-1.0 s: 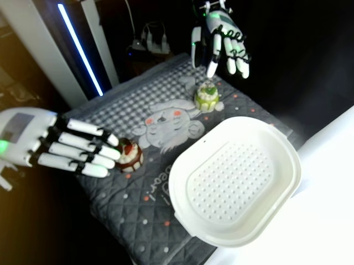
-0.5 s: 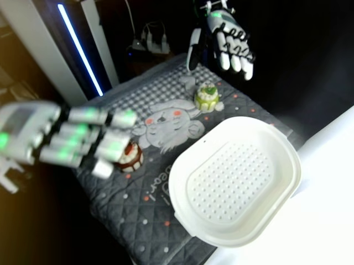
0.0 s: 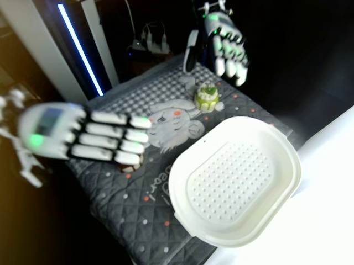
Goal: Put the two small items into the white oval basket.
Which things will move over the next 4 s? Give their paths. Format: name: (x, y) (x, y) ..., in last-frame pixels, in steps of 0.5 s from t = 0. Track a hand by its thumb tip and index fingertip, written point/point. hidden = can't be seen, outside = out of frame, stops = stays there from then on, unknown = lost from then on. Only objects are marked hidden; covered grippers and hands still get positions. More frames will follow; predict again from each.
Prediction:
green toy cake: (206, 98) (206, 98) (206, 95) (208, 92) (210, 97) (210, 95) (209, 85) (226, 82) (244, 125)
left robot hand: (95, 135)/(149, 124) (113, 148)/(157, 147) (114, 149)/(139, 152) (108, 147)/(129, 151) (100, 146)/(122, 149) (101, 144)/(123, 147) (107, 135)/(129, 138) (141, 135)/(164, 138) (186, 161)/(212, 164)
right robot hand: (186, 71)/(220, 75) (192, 86)/(211, 103) (195, 89)/(206, 99) (193, 88)/(212, 96) (190, 87)/(218, 102) (194, 88)/(210, 106) (197, 88)/(210, 94) (210, 90)/(226, 92) (226, 122)/(264, 129)

